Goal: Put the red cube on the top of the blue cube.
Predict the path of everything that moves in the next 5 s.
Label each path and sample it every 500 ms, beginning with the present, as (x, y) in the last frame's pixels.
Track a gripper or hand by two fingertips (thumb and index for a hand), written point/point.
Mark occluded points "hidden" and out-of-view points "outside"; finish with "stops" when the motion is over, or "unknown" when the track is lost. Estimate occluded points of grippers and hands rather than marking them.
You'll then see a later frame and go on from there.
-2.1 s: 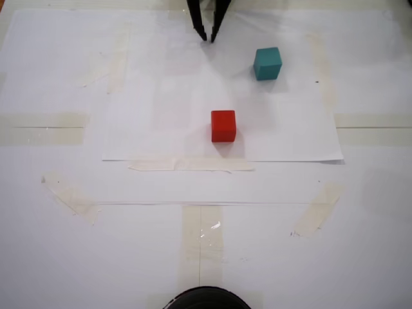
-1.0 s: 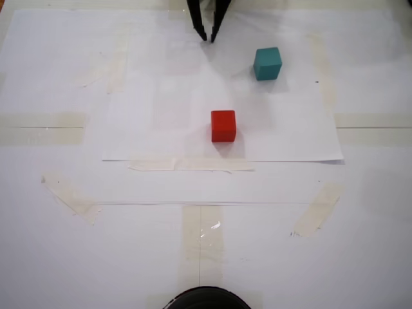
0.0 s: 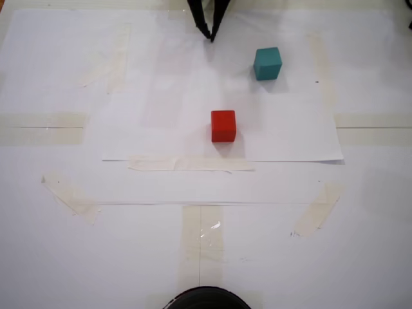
black robot gripper: (209, 39)/(212, 42) (206, 23)/(209, 27) (204, 3)/(207, 6) (195, 10)/(198, 14) (201, 28)/(205, 32) (218, 48)/(222, 52) (239, 61)/(243, 64) (226, 63)/(230, 66) (222, 76)/(226, 79) (223, 100)/(227, 102) (226, 108)/(230, 110)

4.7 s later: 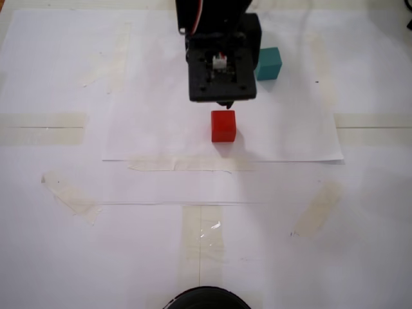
red cube: (223, 126) (223, 126) (223, 126) (223, 126) (223, 126) (223, 126) (223, 126) (226, 126) (228, 119) (220, 82) (229, 46)
black robot gripper: (225, 106)/(229, 108) (227, 109)/(230, 111) (209, 113)/(238, 113) (200, 119)/(243, 116) (203, 125)/(245, 121) (203, 129)/(243, 124) (206, 132)/(241, 127) (211, 133)/(241, 129) (213, 126)/(240, 121) (203, 89)/(234, 85) outside

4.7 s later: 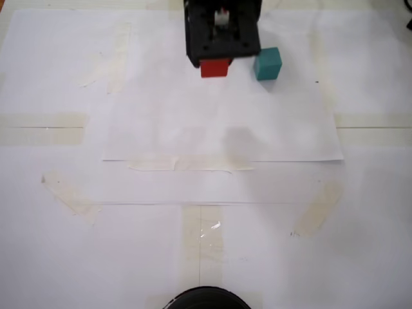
red cube: (214, 61) (239, 36) (263, 11) (276, 2) (279, 7) (280, 18) (280, 26) (280, 31) (276, 37) (275, 43) (275, 46)
black robot gripper: (197, 67)/(230, 64) outside outside outside (260, 12)/(294, 6) (260, 29)/(294, 18) (261, 37)/(294, 26) (261, 43)/(293, 32) (258, 48)/(289, 37) (257, 53)/(288, 42) (258, 57)/(289, 45)

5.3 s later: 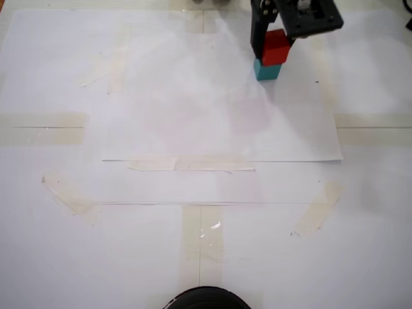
red cube: (276, 47) (275, 48) (274, 48) (273, 48) (273, 48) (273, 48) (273, 48) (273, 48) (275, 45) (275, 69) (277, 85)
blue cube: (268, 64) (268, 64) (268, 64) (268, 64) (268, 64) (268, 64) (268, 64) (268, 64) (268, 64) (268, 64) (232, 87)
black robot gripper: (259, 59)/(290, 46) (249, 59)/(290, 46) (239, 59)/(289, 46) (238, 58)/(293, 48) (243, 57)/(300, 51) outside outside (219, 5)/(222, 9) (219, 12)/(222, 16) (220, 17)/(223, 20) (220, 17)/(223, 20)
human hand: outside outside outside outside outside outside outside outside (295, 48)/(259, 54) (292, 72)/(259, 83) (250, 91)/(221, 100)

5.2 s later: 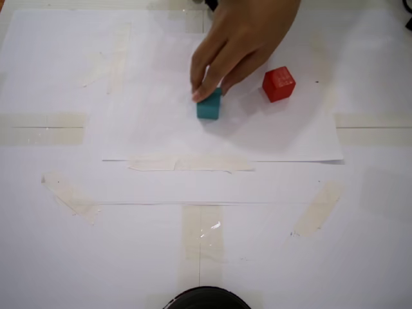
blue cube: (209, 103) (202, 109) stops
black robot gripper: (220, 17)/(223, 20) (221, 17)/(225, 21) outside outside outside (294, 23)/(299, 25) (282, 53)/(297, 49) (265, 72)/(296, 63) (261, 86)/(298, 75) (258, 93)/(295, 81) (253, 89)/(289, 75)

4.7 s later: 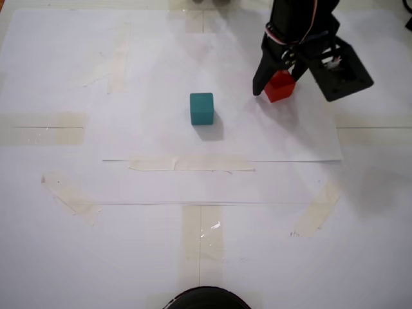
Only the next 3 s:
red cube: (279, 84) (272, 75) (265, 65) (249, 57) (219, 60) (200, 68) hidden
black robot gripper: (256, 95)/(293, 81) (251, 86)/(286, 72) (246, 77)/(279, 62) (231, 70)/(264, 57) (200, 72)/(235, 63) (181, 83)/(215, 77) (180, 89)/(212, 84)

